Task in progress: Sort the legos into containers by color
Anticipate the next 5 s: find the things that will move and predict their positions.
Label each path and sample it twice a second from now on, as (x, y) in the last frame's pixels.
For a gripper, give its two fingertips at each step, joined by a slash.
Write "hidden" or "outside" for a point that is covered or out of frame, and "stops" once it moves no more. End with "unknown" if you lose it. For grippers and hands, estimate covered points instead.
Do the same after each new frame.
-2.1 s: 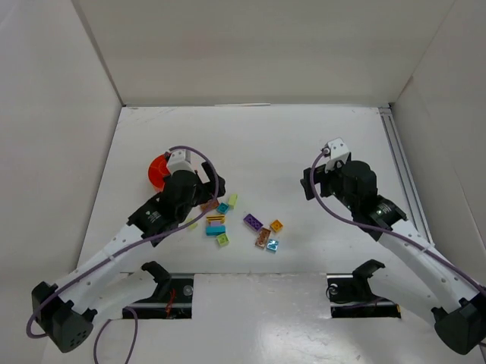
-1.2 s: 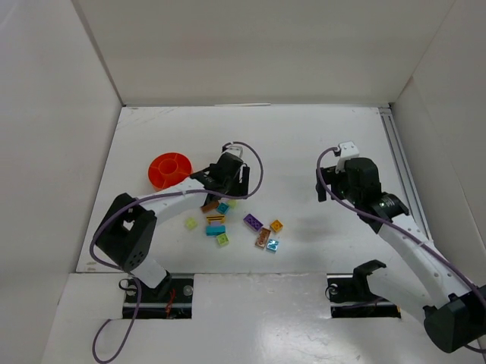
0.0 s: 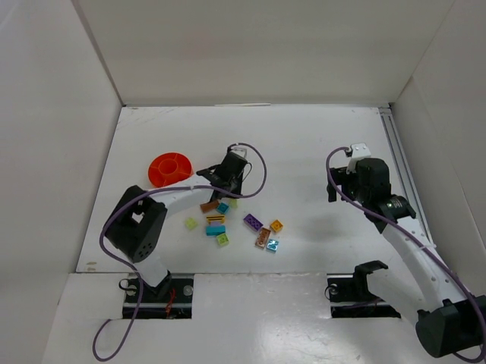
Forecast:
robot's left gripper: (234, 191)/(237, 191) (192, 153)/(195, 152) (138, 161)/(140, 158) (141, 170)/(144, 168) (144, 173)/(148, 170) (140, 179)/(161, 159) (186, 209)/(205, 194) (186, 227)/(198, 215) (185, 231)/(194, 221) (186, 226)/(191, 220) (169, 175)/(175, 169)

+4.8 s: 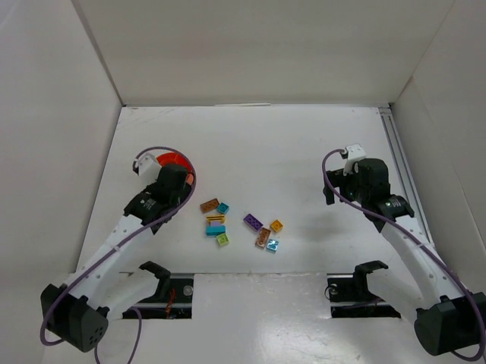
robot's left gripper: (179, 191)/(185, 185) (139, 168)/(144, 161) (147, 171)/(152, 165) (147, 178)/(156, 170) (146, 174)/(160, 161) (210, 210)/(231, 202) (219, 249)/(238, 241) (217, 244)/(230, 236) (221, 238)/(228, 235) (200, 183)/(207, 178) (144, 162)/(150, 156)

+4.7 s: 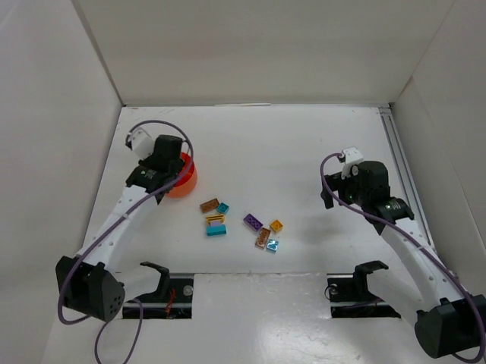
robot's left gripper: (168, 168)/(174, 161) (147, 163)/(154, 158) (152, 173)/(158, 168) (151, 178)/(161, 170) (144, 175)/(166, 157) (184, 174)/(209, 164) (210, 205)/(235, 200) (202, 206)/(227, 198) (196, 205)/(222, 196) (181, 205)/(205, 190) (161, 210)/(180, 187)
robot's right gripper: (322, 194)/(346, 185) (323, 195)/(348, 187) (323, 195)/(348, 188) (323, 196)/(348, 188) (321, 196)/(345, 187) (295, 215)/(313, 199) (277, 251)/(288, 229) (271, 252)/(282, 233) (270, 250)/(278, 235) (269, 249)/(273, 240) (217, 193)/(222, 183)

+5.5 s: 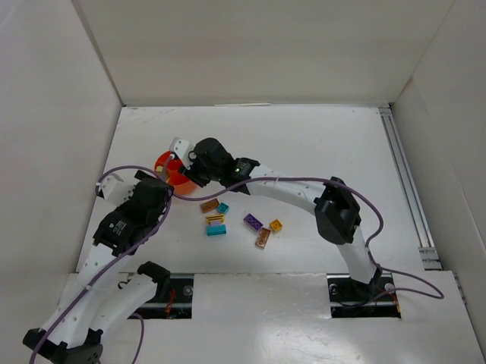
robot's left gripper: (147, 211)/(163, 185) (143, 211)/(159, 185) (142, 212)/(159, 185) (153, 204)/(174, 182) (200, 211)/(225, 203) (215, 201)/(234, 201) (219, 203)/(235, 204) (222, 208)/(229, 209) (220, 197)/(227, 197) (184, 170)/(192, 167) (177, 170)/(184, 167)
robot's right gripper: (189, 176)/(194, 167) (180, 177)/(185, 169) (177, 179)/(186, 165) (199, 169)/(212, 154) (273, 182)/(289, 171) (308, 185)/(326, 178) (314, 187)/(332, 180) (315, 188)/(332, 181) (316, 188)/(334, 180) (319, 187)/(337, 180) (321, 188)/(338, 181)

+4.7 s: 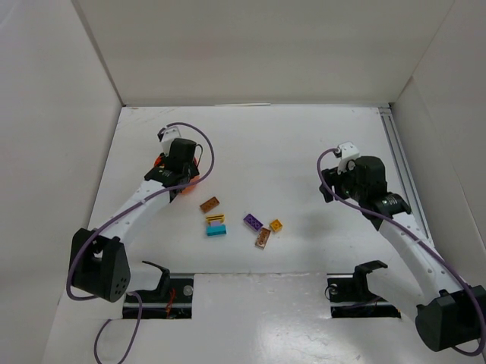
purple rectangular brick: (253, 222) (253, 222) (253, 222) (253, 222) (253, 222) hidden hidden hidden (195, 154) (187, 157) (184, 158)
robot's left gripper: (181, 170)/(189, 167) (176, 171)/(184, 168) (173, 173)/(187, 167) (180, 170)/(206, 160) (174, 194)/(198, 179) (168, 205)/(192, 187) (164, 208)/(188, 190) (150, 207)/(171, 185) (141, 206)/(162, 185) (141, 201)/(164, 182) (141, 199)/(164, 180)
robot's right gripper: (320, 187)/(338, 180) (321, 188)/(338, 181) (321, 188)/(338, 181) (310, 193)/(327, 182) (256, 220)/(267, 203) (247, 226)/(257, 210) (247, 222)/(251, 214) (214, 173)/(218, 164) (188, 166)/(188, 157) (180, 162)/(179, 153) (181, 166)/(180, 157)

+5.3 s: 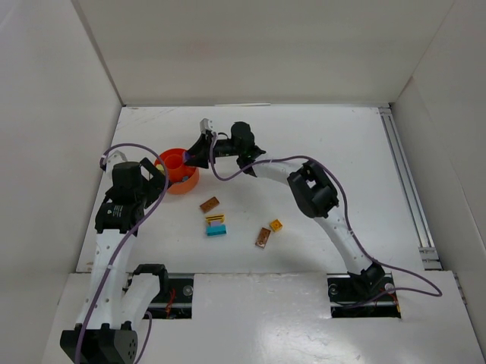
purple rectangular brick: (186, 156) (186, 157) (186, 158) (183, 157) (180, 146) (184, 146) (187, 146) hidden hidden hidden (190, 165)
robot's left gripper: (142, 199)/(165, 180) (141, 197)/(164, 178) (142, 197)/(166, 178) (143, 196)/(167, 178) (144, 196)/(168, 179) (144, 194)/(168, 177) (144, 194)/(168, 177) (144, 194)/(168, 176) (145, 191)/(169, 174) stops
robot's right gripper: (184, 164)/(184, 156) (184, 166)/(183, 157) (184, 169)/(182, 156) (182, 163)/(180, 155) (177, 151)/(176, 142) (184, 152)/(186, 146) (183, 147)/(188, 142) (185, 148)/(192, 144) (184, 149)/(191, 146) (179, 148)/(187, 145) (179, 152)/(188, 149)

